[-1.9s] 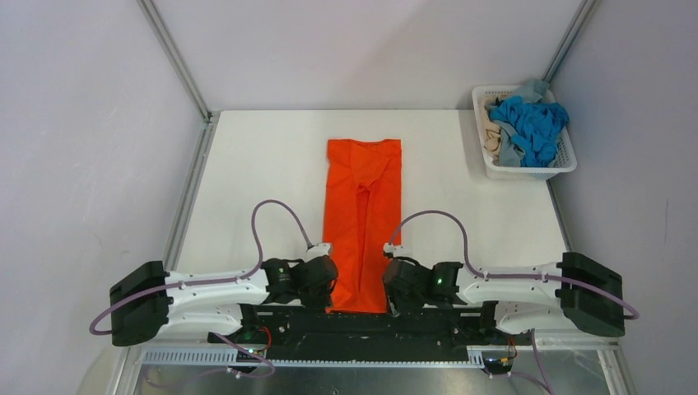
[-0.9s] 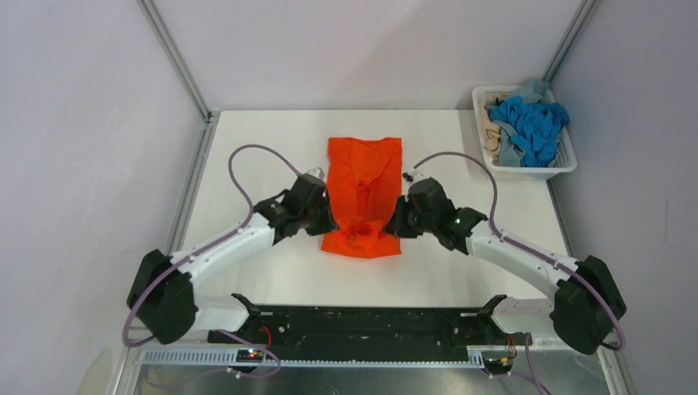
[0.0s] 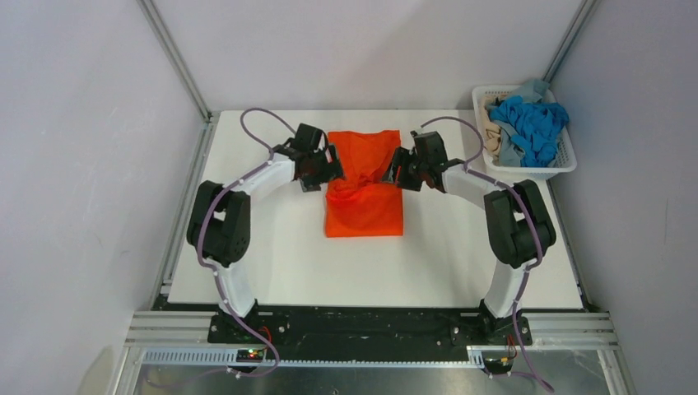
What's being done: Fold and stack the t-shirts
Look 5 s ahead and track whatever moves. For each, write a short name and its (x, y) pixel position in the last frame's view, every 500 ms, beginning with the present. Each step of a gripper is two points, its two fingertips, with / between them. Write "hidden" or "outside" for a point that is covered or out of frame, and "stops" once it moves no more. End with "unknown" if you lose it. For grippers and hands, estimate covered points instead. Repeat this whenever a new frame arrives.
orange t-shirt: (364, 183) (364, 183) (364, 183) (364, 183) (366, 206) (372, 244) (377, 228) (375, 225) (376, 220) (379, 215) (380, 214)
robot's left gripper: (321, 188)/(344, 178) (305, 201)/(332, 191) (319, 231)/(333, 226) (330, 231)/(336, 229) (330, 253)/(330, 253) (330, 276)/(330, 276) (338, 242)/(338, 242) (336, 209)/(336, 209) (345, 191)/(345, 191) (348, 190)/(354, 187) (338, 174)/(362, 165)
robot's right gripper: (382, 180)/(397, 184) (380, 197)/(405, 201) (390, 225)/(407, 229) (394, 229)/(400, 231) (396, 253)/(396, 253) (396, 294)/(396, 294) (407, 258)/(407, 258) (411, 228)/(411, 228) (415, 210)/(415, 210) (414, 199)/(419, 203) (402, 183)/(422, 196)

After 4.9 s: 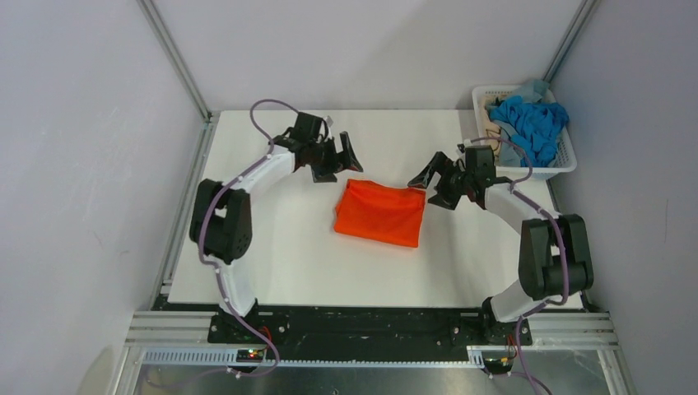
orange t-shirt: (380, 214) (380, 214) (379, 209) (378, 207) (379, 212) (376, 215) (375, 215) (365, 210) (321, 191) (275, 169) (249, 156)
robot's left gripper: (338, 179)/(362, 170) (353, 188)/(377, 181) (354, 190)/(377, 181) (343, 176)/(368, 168) (348, 224)/(373, 217) (335, 223)/(360, 216) (332, 210)/(352, 205) (344, 205)/(344, 205) (283, 190)/(283, 190) (247, 156)/(247, 156) (217, 142)/(218, 142)
robot's right gripper: (409, 184)/(427, 199) (394, 183)/(413, 196) (398, 181)/(414, 195) (400, 175)/(421, 184) (386, 225)/(404, 236) (402, 230)/(420, 240) (424, 232)/(446, 242) (429, 237)/(452, 247) (437, 236)/(461, 246) (444, 232)/(469, 242) (447, 230)/(472, 240)

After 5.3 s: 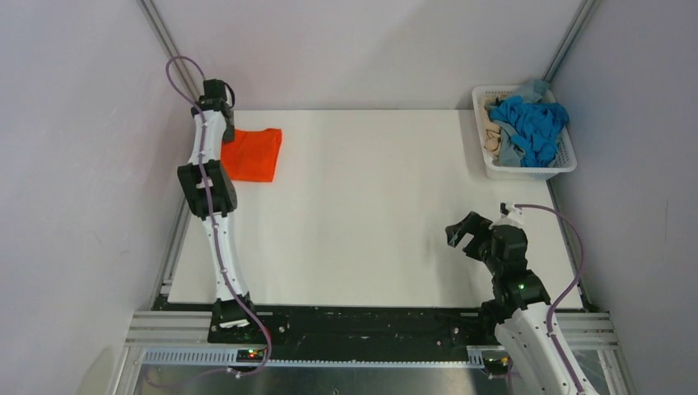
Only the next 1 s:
robot's left gripper: (206, 142)/(223, 142) (201, 119)/(231, 112) (266, 206)/(298, 201)

